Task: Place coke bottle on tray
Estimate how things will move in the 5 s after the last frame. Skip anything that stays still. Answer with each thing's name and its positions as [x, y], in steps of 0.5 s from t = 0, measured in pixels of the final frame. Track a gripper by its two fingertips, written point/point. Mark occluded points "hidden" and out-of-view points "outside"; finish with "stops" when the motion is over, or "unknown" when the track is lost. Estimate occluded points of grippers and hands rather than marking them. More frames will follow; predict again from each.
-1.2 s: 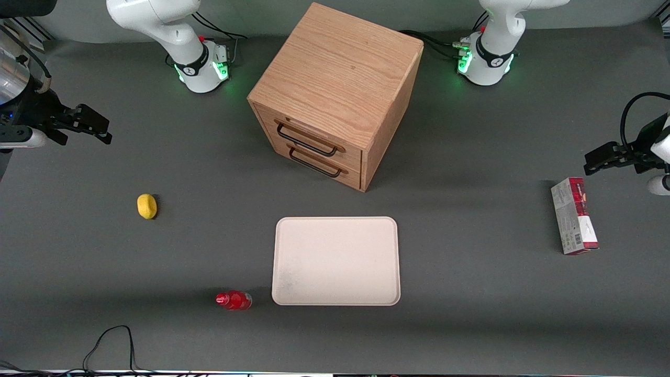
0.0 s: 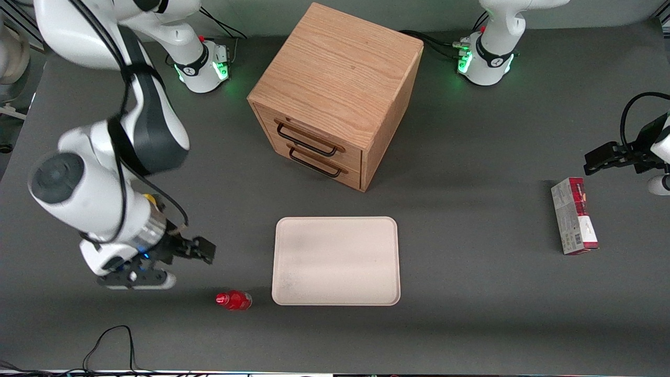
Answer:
red coke bottle: [234, 301] [234, 301] [234, 301] [234, 301] [228, 291] [216, 275] [248, 275] [280, 275] [283, 275] stops
left gripper: [214, 248]/[210, 262] [239, 279]/[234, 291] [239, 283]/[236, 297] [240, 287]/[237, 304] [228, 280]/[225, 292] [213, 263]/[208, 275] [249, 263]/[244, 275] [286, 263]/[280, 275] [289, 264]/[284, 277] [293, 265]/[289, 279] [281, 246]/[275, 261]

